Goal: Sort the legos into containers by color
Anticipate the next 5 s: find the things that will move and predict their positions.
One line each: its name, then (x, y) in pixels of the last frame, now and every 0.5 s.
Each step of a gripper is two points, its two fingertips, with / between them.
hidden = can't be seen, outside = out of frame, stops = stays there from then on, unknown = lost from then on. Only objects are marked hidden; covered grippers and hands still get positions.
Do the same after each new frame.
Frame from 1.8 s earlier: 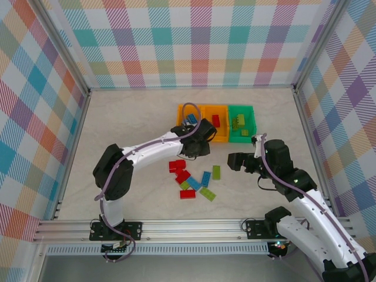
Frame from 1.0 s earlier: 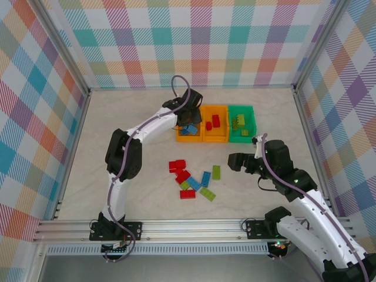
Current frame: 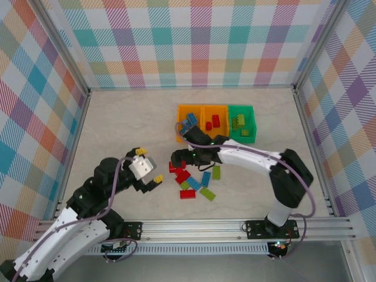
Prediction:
small red lego brick: (180, 164) (181, 165) (181, 166) (196, 150) (214, 131) (219, 131) stops
long green lego brick: (216, 172) (216, 172) (216, 172) (216, 172) (216, 172) (216, 172) (216, 172) (216, 172) (221, 158) (226, 144) (230, 135)
robot's left gripper: (148, 153)/(162, 174) (154, 163)/(162, 187) (159, 167)/(164, 191) (159, 165)/(164, 190) (154, 155)/(165, 177) (158, 159)/(167, 181) (170, 170)/(173, 194) (169, 168)/(173, 191) (168, 167)/(172, 190) (162, 158)/(171, 181) (146, 147)/(163, 163)
robot's right gripper: (175, 162)/(195, 160) (172, 164)/(186, 163) (177, 163)/(186, 163) (182, 151)/(190, 150) (214, 115)/(224, 117) (215, 123)/(229, 125) (213, 167)/(226, 169) (211, 168)/(220, 169) (213, 168)/(219, 169) (237, 119)/(242, 120) (237, 110)/(247, 113)

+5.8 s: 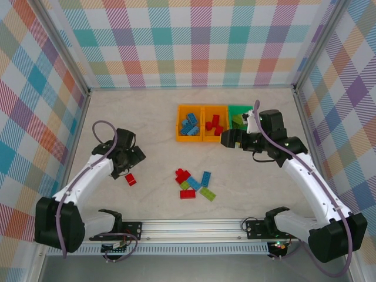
red lego brick: (130, 179) (130, 180) hidden hidden hidden (219, 121) (219, 121) (219, 121) (219, 121) (219, 121) hidden
long blue lego brick: (206, 179) (206, 179) (206, 179) (206, 179) (206, 179) (206, 179) (206, 179) (206, 179) (206, 177) (196, 148) (189, 128)
robot's left gripper: (120, 170)/(138, 158) (123, 183)/(134, 176) (133, 174)/(138, 171) (185, 130)/(191, 129) (212, 114)/(220, 114) (208, 116)/(219, 117) (178, 122)/(190, 128) (166, 151)/(176, 174) (173, 159)/(176, 184) (170, 158)/(173, 183) (167, 156)/(171, 181)
robot's right gripper: (221, 138)/(235, 140) (219, 143)/(233, 145) (217, 144)/(230, 146) (215, 146)/(229, 147) (221, 149)/(234, 150) (221, 149)/(236, 151) (209, 158)/(226, 161) (195, 179)/(209, 181) (202, 177)/(209, 179) (195, 153)/(200, 154) (188, 121)/(195, 121)

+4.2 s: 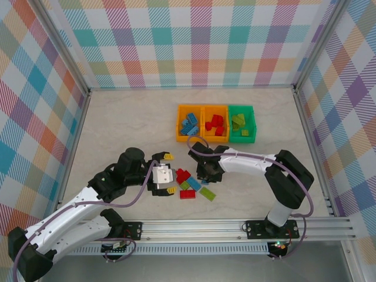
long blue lego brick: (206, 177) (190, 129) (189, 127) (188, 125) (188, 125) (188, 125) (188, 125) (188, 125) hidden hidden (188, 125)
small red lego brick: (179, 172) (179, 172) (179, 172) (179, 172) (179, 172) (178, 173) (177, 173) (177, 168) hidden (211, 132) (211, 132)
robot's left gripper: (174, 160)/(176, 186) (167, 156)/(171, 181) (167, 157)/(171, 182) (163, 150)/(172, 173) (161, 143)/(178, 145) (168, 174)/(182, 167) (171, 177)/(180, 171) (174, 168)/(179, 165) (201, 120)/(207, 119) (208, 113)/(219, 112) (186, 115)/(196, 116)
robot's right gripper: (203, 177)/(209, 178) (190, 129)/(196, 130) (186, 119)/(195, 120) (196, 123)/(208, 123) (209, 155)/(225, 149) (205, 160)/(221, 155) (205, 160)/(221, 155) (205, 160)/(221, 155) (212, 157)/(229, 153) (216, 159)/(234, 155) (213, 162)/(230, 160)

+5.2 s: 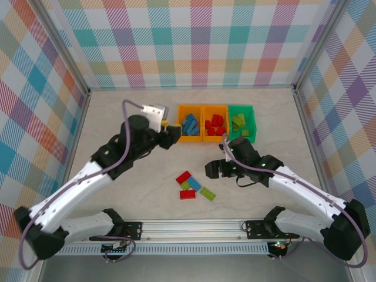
long green lego brick: (207, 194) hidden hidden hidden (240, 130) (241, 132) (241, 135) (241, 135) (241, 135) (241, 135) hidden
long red lego brick: (183, 177) (183, 177) (183, 177) (183, 177) (183, 177) (183, 177) (183, 177) (183, 177) (183, 177) (185, 171) (202, 137)
robot's left gripper: (169, 122)/(180, 126) (163, 161)/(171, 185) (171, 167)/(173, 192) (171, 167)/(173, 192) (165, 160)/(171, 185) (165, 159)/(171, 183) (169, 138)/(186, 143) (173, 178)/(185, 170) (175, 182)/(188, 173) (175, 180)/(186, 173) (193, 125)/(205, 121)
robot's right gripper: (207, 170)/(222, 167) (206, 197)/(219, 190) (208, 197)/(213, 194) (222, 157)/(228, 156) (239, 126)/(245, 128) (236, 119)/(246, 122) (226, 147)/(234, 145) (217, 163)/(228, 163) (215, 166)/(227, 164) (212, 171)/(224, 169) (215, 164)/(230, 162)

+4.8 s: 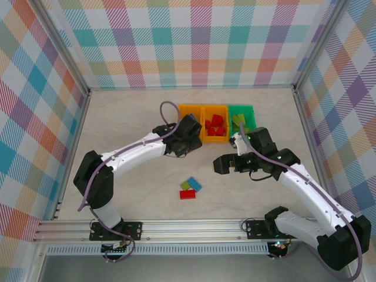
long red lego brick: (192, 147) (217, 123) (215, 127) (215, 127) (215, 127) (215, 127) (215, 127) (215, 127) (215, 127) hidden (215, 127)
long blue lego brick: (194, 184) (194, 184) (194, 184) (194, 184) (194, 184) (194, 184) (196, 182) (198, 182) hidden (191, 124) (189, 125)
robot's left gripper: (184, 149)/(196, 144) (207, 116)/(219, 113) (205, 114)/(222, 111) (172, 114)/(191, 120) (163, 161)/(169, 186) (164, 168)/(167, 193) (164, 170)/(167, 195) (164, 169)/(167, 194) (164, 165)/(169, 189) (157, 152)/(168, 174) (157, 151)/(170, 172)
robot's right gripper: (213, 167)/(228, 165) (216, 163)/(232, 161) (217, 163)/(234, 161) (203, 174)/(220, 171) (188, 184)/(202, 179) (190, 187)/(199, 183) (194, 183)/(200, 181) (197, 181)/(202, 178) (197, 135)/(202, 134) (188, 113)/(193, 112) (184, 115)/(196, 114)

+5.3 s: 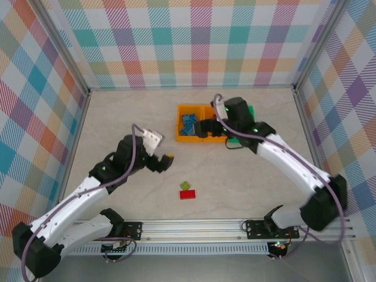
small green lego brick: (185, 186) (185, 186) (185, 186) (183, 186) hidden hidden (240, 130) stops
robot's left gripper: (153, 143)/(170, 155) (168, 168)/(185, 166) (176, 187)/(191, 182) (179, 188)/(186, 185) (190, 165)/(196, 164) (230, 117)/(235, 118) (238, 113)/(247, 116) (215, 118)/(225, 121) (158, 142)/(172, 161) (151, 177)/(154, 201) (157, 183)/(156, 207)
robot's right gripper: (196, 126)/(214, 121) (216, 160)/(234, 156) (216, 160)/(234, 158) (217, 162)/(235, 160) (215, 164)/(232, 162) (230, 154)/(249, 154) (234, 155)/(253, 157) (227, 158)/(247, 159) (201, 180)/(214, 167) (196, 202)/(195, 183) (192, 198)/(191, 189)

